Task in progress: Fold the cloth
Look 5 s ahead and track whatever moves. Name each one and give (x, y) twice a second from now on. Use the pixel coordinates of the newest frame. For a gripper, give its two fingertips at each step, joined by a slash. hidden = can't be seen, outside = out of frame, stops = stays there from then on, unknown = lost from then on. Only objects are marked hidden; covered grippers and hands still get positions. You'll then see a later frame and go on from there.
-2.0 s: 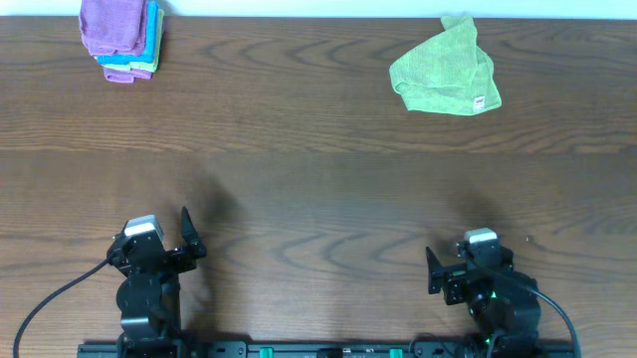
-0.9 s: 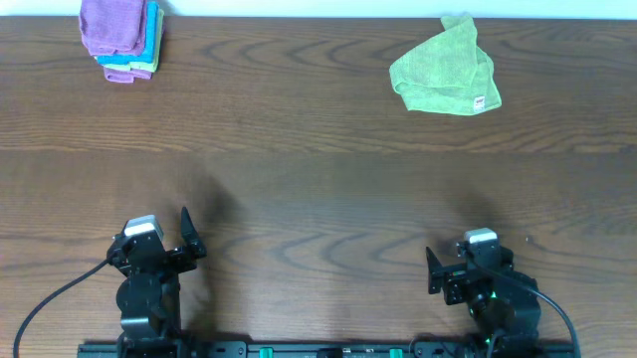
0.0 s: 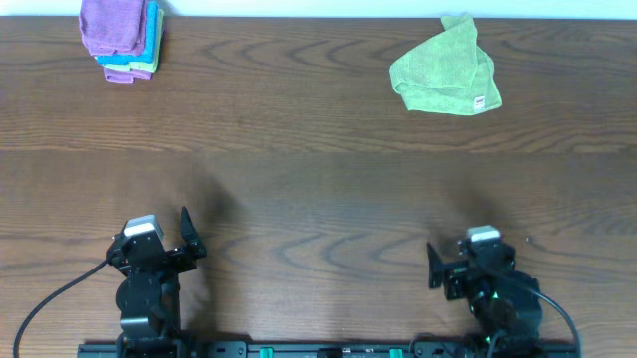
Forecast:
green cloth: (446, 74) (446, 74) (446, 74) (446, 74) (446, 74) (446, 74) (446, 71) (435, 61) (380, 70) (273, 124) (308, 156)
robot's right gripper: (430, 240)/(481, 231) (488, 186)/(528, 206) (485, 111)/(518, 136) (461, 70)/(492, 95) (488, 88)/(518, 116) (478, 91)/(501, 113) (495, 100)/(495, 100) (508, 20)/(508, 20) (331, 20)/(331, 20) (366, 73)/(394, 68) (360, 100)/(398, 85)

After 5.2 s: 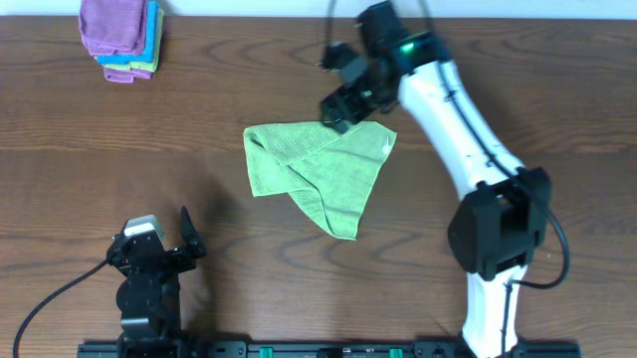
robot's left gripper: (132, 222)/(183, 210) (132, 222)/(183, 210) (132, 222)/(183, 210) (132, 222)/(183, 210) (132, 222)/(183, 210) (132, 222)/(183, 210) (132, 222)/(183, 210) (132, 222)/(183, 210) (144, 219)/(193, 208) (196, 212)/(221, 204) (211, 192)/(240, 179)
robot's right gripper: (316, 124)/(345, 99) (287, 153)/(306, 126) (275, 175)/(288, 152) (279, 168)/(284, 160) (283, 151)/(283, 151) (342, 57)/(385, 43) (329, 84)/(373, 66) (374, 122)/(427, 97) (394, 241)/(442, 213) (398, 256)/(445, 226) (392, 235)/(440, 203)

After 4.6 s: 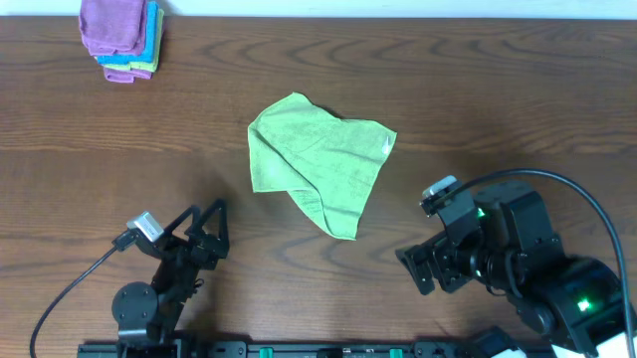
green cloth: (320, 161) (320, 161) (320, 161) (320, 161) (320, 161) (318, 163) (314, 168) (313, 171) (312, 172) stops
robot's left gripper: (197, 206)/(222, 202) (213, 180)/(244, 165) (243, 171)/(273, 166) (258, 172)/(259, 172) (263, 174)/(264, 174) (258, 180)/(259, 180) (234, 226)/(235, 226) (242, 210)/(243, 210) (246, 199)/(247, 199) (247, 204)/(247, 204) (244, 222)/(245, 222)
robot's right gripper: (398, 254)/(445, 223) (391, 231)/(439, 199) (420, 195)/(476, 176) (429, 190)/(485, 174) (429, 189)/(485, 172) (429, 188)/(485, 171) (419, 178)/(472, 163) (411, 177)/(461, 163) stops

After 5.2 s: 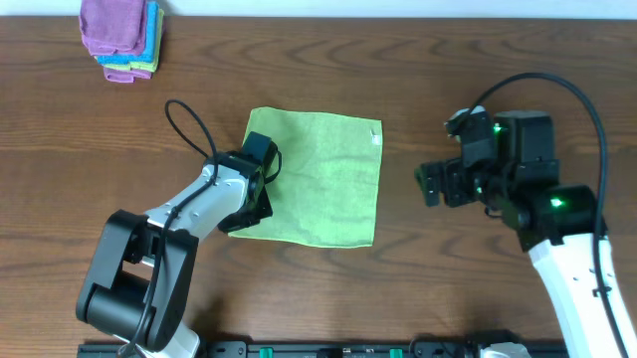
robot's left gripper: (246, 224)/(247, 224) (259, 232)/(260, 231) (249, 236)/(256, 234) (231, 250)/(247, 240) (234, 262)/(252, 250) (237, 255)/(255, 241) (243, 251)/(260, 239) (245, 252)/(260, 240) (249, 258)/(259, 249) (249, 254)/(260, 244) (251, 253)/(251, 252)
robot's right gripper: (419, 172)/(469, 159) (428, 171)/(478, 161) (421, 194)/(465, 184) (388, 229)/(415, 223) (380, 234)/(402, 230) (376, 238)/(393, 239) (378, 248)/(399, 250) (371, 240)/(388, 245) (375, 244)/(385, 248) (372, 237)/(384, 241) (382, 241)/(382, 242)

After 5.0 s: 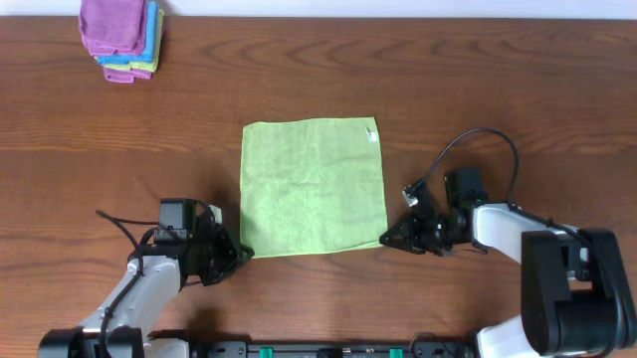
green cloth: (314, 187) (314, 187) (312, 169) (311, 156) (310, 136) (309, 139) stops
robot's left gripper: (251, 253)/(251, 252) (251, 251)/(251, 251) (247, 205)/(248, 205) (246, 153)/(246, 153) (241, 101)/(242, 100) (238, 131)/(239, 131) (232, 136)/(242, 130) (233, 109)/(237, 108) (252, 112)/(253, 113) (244, 138)/(245, 138) (248, 144)/(249, 144)
robot's right gripper: (382, 241)/(382, 242) (379, 240)/(379, 240) (379, 203)/(379, 203) (379, 160)/(379, 160) (374, 103)/(374, 103) (373, 127)/(373, 127) (365, 124)/(384, 137) (379, 111)/(379, 111) (367, 114)/(367, 114) (372, 113)/(372, 113) (364, 131)/(364, 131)

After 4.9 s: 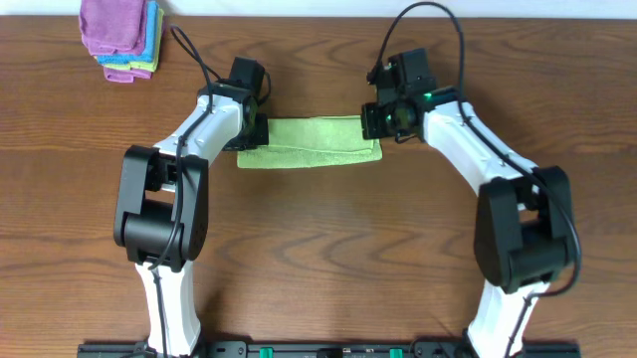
green cloth: (309, 142) (314, 146) (314, 151) (312, 153) (312, 153) (315, 153) (334, 154) (353, 154) (357, 154) stops
robot's left gripper: (247, 142)/(248, 142) (251, 153)/(251, 153) (252, 153)/(253, 153) (252, 153)/(253, 152) (252, 153)/(253, 153) (252, 153)/(253, 153) (252, 153)/(253, 153) (257, 131)/(258, 131) (236, 89)/(237, 89) (223, 93)/(224, 93) (222, 96)/(225, 96)
robot's right gripper: (364, 126)/(364, 126) (365, 138)/(365, 138) (368, 152)/(368, 152) (350, 152)/(378, 150) (404, 138)/(426, 142) (368, 154)/(387, 160) (355, 157)/(363, 160) (392, 150)/(392, 150) (415, 128)/(415, 128) (366, 148)/(366, 148) (342, 163)/(366, 151)

